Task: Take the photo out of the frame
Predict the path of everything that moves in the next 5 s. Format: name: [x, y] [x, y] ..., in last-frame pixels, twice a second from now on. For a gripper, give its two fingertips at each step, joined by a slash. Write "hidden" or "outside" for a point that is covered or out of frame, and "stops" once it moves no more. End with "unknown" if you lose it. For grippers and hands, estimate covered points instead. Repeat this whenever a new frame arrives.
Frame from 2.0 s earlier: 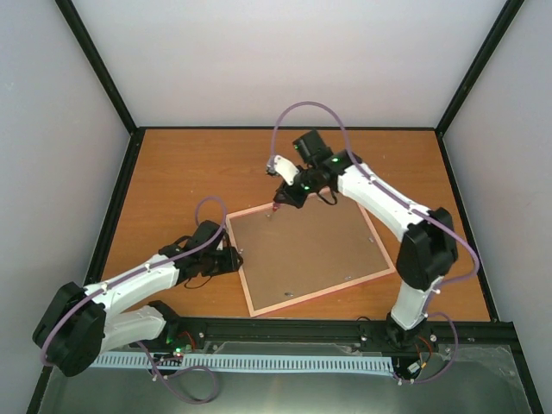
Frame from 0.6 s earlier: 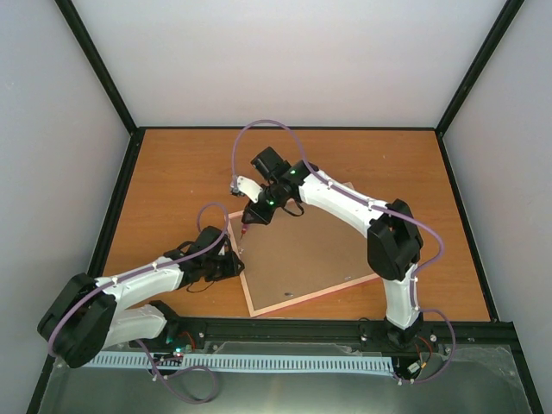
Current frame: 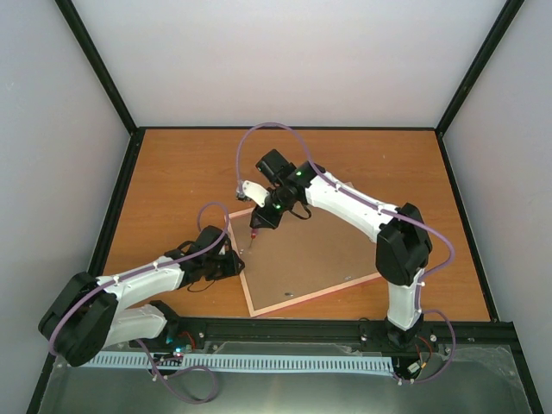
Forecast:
purple and red screwdriver: [254, 232] [248, 229] [246, 231] [253, 232] [272, 224] [298, 229] [296, 240] [296, 241] [296, 241] [279, 240] [229, 237]
robot's left gripper: [235, 268]/[244, 266] [236, 267]/[244, 265] [236, 267]/[244, 265] [236, 267]/[243, 265] [235, 264]/[245, 262] [254, 220]/[267, 227] [286, 235]/[291, 246] [292, 247]/[294, 253] [294, 250]/[295, 253] [288, 241]/[290, 243] [226, 238]/[229, 238]
robot's right gripper: [252, 226]/[254, 222] [247, 221]/[249, 217] [243, 225]/[245, 221] [249, 228]/[251, 223] [265, 221]/[268, 216] [301, 221]/[303, 218] [301, 231]/[302, 228] [301, 232]/[301, 229] [302, 233]/[302, 229] [318, 214]/[322, 203] [329, 223]/[336, 213]

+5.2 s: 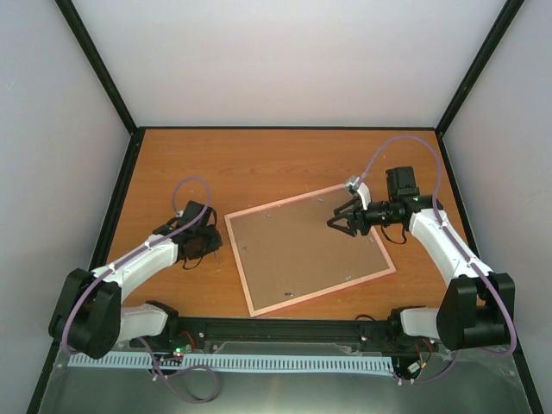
pink picture frame: [305, 245] [305, 245] [305, 245] [305, 245] [305, 245] [305, 243] [303, 239] [300, 235] [299, 236] [301, 237] [305, 239]
brown backing board: [305, 245] [305, 245] [305, 245] [305, 245] [305, 245] [305, 243] [303, 239] [300, 235] [299, 236] [301, 237] [305, 238]
robot's left gripper: [213, 243]/[216, 242] [201, 249]/[207, 246] [201, 251]/[208, 247] [216, 202]/[230, 199] [245, 203]/[260, 208] [268, 240]/[284, 251] [277, 273]/[292, 290] [291, 294]/[302, 316] [289, 284]/[298, 305] [289, 279]/[298, 304] [290, 271]/[295, 289]
robot's right gripper: [328, 223]/[335, 213] [328, 224]/[334, 214] [328, 224]/[333, 215] [322, 250]/[325, 233] [345, 295]/[342, 275] [346, 291]/[343, 275] [344, 285]/[343, 281] [334, 274]/[334, 270] stops

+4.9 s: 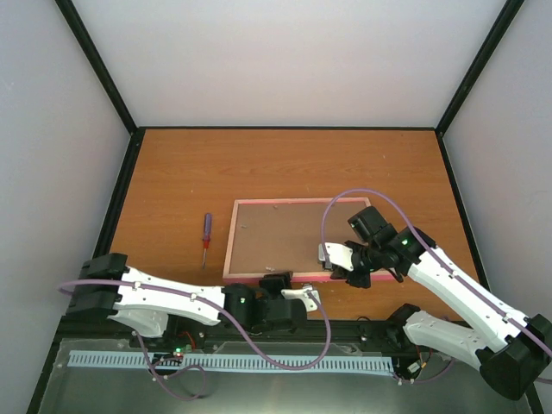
pink picture frame: [304, 239] [308, 241] [290, 235] [300, 242] [309, 243] [313, 244] [318, 243] [322, 247] [322, 249] [330, 236] [329, 223]
brown backing board: [304, 238] [308, 240] [290, 234] [300, 240] [309, 242] [313, 242] [318, 241] [322, 245] [321, 248] hidden hidden
robot's left gripper: [290, 272]/[295, 293] [290, 269]/[292, 277] [282, 257]/[283, 265] [298, 246]/[300, 254] [314, 247]/[316, 254] [320, 247]/[321, 255] [277, 231]/[293, 261] [264, 255]/[274, 278] [265, 259]/[269, 267] [263, 249]/[268, 257] [280, 230]/[286, 236]
robot's right gripper: [332, 276]/[332, 272] [335, 278]/[335, 274] [335, 262]/[336, 238] [350, 261]/[348, 229] [357, 248]/[356, 234] [361, 248]/[360, 240] [371, 249]/[370, 240] [374, 251]/[373, 243] [374, 254]/[372, 243] [369, 248]/[372, 214] [360, 247]/[365, 213]

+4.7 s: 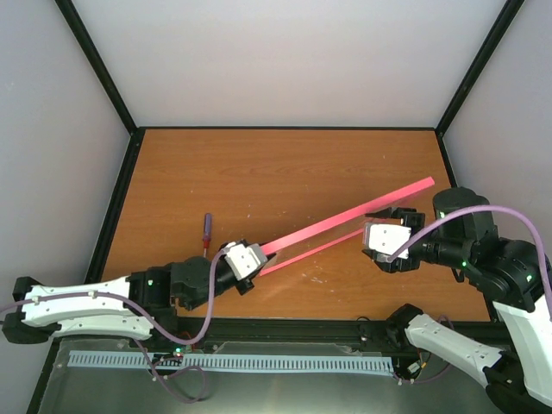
pink picture frame: [335, 229] [324, 217] [313, 205] [315, 198] [341, 204] [340, 206] [340, 206] [340, 206] [340, 206] [337, 208] [324, 201]
autumn forest photo: [333, 233] [323, 219] [313, 205] [313, 198] [337, 204] [336, 205] stops
white mat border: [333, 233] [323, 219] [313, 206] [314, 199] [338, 205] [338, 206] [337, 206] stops
robot's left gripper: [269, 245]/[274, 252] [276, 211]/[282, 215] [256, 213]/[261, 211] [276, 237]/[279, 232] [299, 263]/[309, 250] [269, 269]/[287, 252] [256, 226]/[275, 218] [284, 204]/[301, 202] [284, 207]/[296, 206] [285, 210]/[290, 210] [276, 206]/[282, 205]
robot's right gripper: [364, 248]/[368, 214] [357, 245]/[363, 211] [349, 239]/[358, 211] [347, 230]/[360, 209] [366, 215]/[383, 199] [375, 210]/[394, 198] [379, 218]/[397, 210] [381, 214]/[400, 209] [383, 203]/[403, 198] [378, 206]/[399, 201] [378, 206]/[399, 201]

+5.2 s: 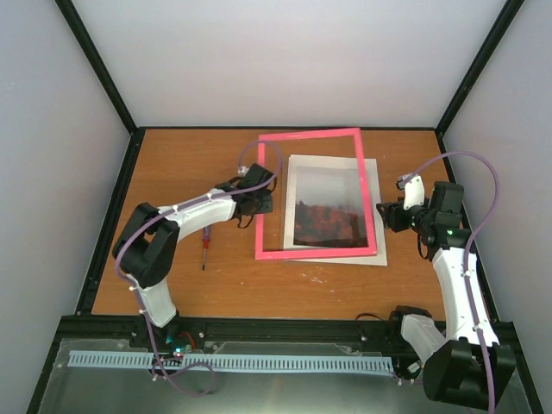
pink picture frame: [314, 194] [233, 186] [213, 201] [210, 215] [203, 216] [203, 216] [203, 216] [199, 222] stops
robot's left gripper: [257, 202]/[263, 201] [185, 209]/[190, 207] [171, 222]/[176, 219] [163, 242]/[168, 238] [159, 233]/[178, 223] [244, 208]/[260, 211] [261, 231]/[271, 235] [242, 251]/[251, 252] [256, 216]/[272, 217] [282, 195]/[299, 196] [280, 203]/[298, 203]
robot's right gripper: [378, 205]/[398, 200] [375, 206]/[395, 201] [374, 207]/[393, 201] [372, 209]/[390, 203] [370, 211]/[388, 205] [370, 211]/[388, 205] [370, 212]/[387, 206] [369, 214]/[386, 208] [369, 215]/[386, 209] [371, 219]/[388, 212] [369, 226]/[385, 220]

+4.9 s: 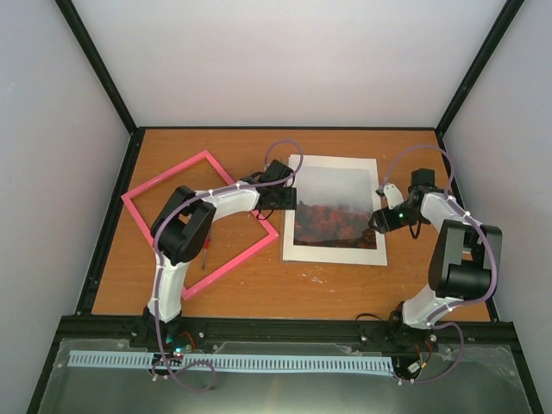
autumn forest photo: [334, 208] [348, 211] [354, 213] [354, 213] [353, 215] [352, 226] [352, 227] [355, 227] stops
white mat border: [334, 209] [348, 212] [354, 214] [354, 214] [353, 217] [352, 227] [352, 229] [355, 229] [356, 229] [357, 229] [370, 223]
brown backing board: [331, 209] [345, 213] [351, 215] [351, 215] [351, 217] [349, 227] [348, 228] [351, 228] stops
robot's left gripper: [278, 202]/[296, 201] [295, 209]/[311, 209] [297, 235]/[313, 237] [301, 221]/[319, 223] [304, 228]/[320, 230] [296, 250]/[311, 252] [295, 251]/[309, 253] [305, 260]/[316, 262] [313, 261]/[324, 263] [309, 260]/[321, 262] [330, 257]/[343, 259]
robot's right gripper: [370, 225]/[386, 219] [374, 231]/[390, 227] [386, 239]/[402, 233] [397, 230]/[415, 225] [394, 242]/[408, 235] [393, 274]/[405, 265] [399, 258]/[414, 250] [393, 258]/[408, 251] stops

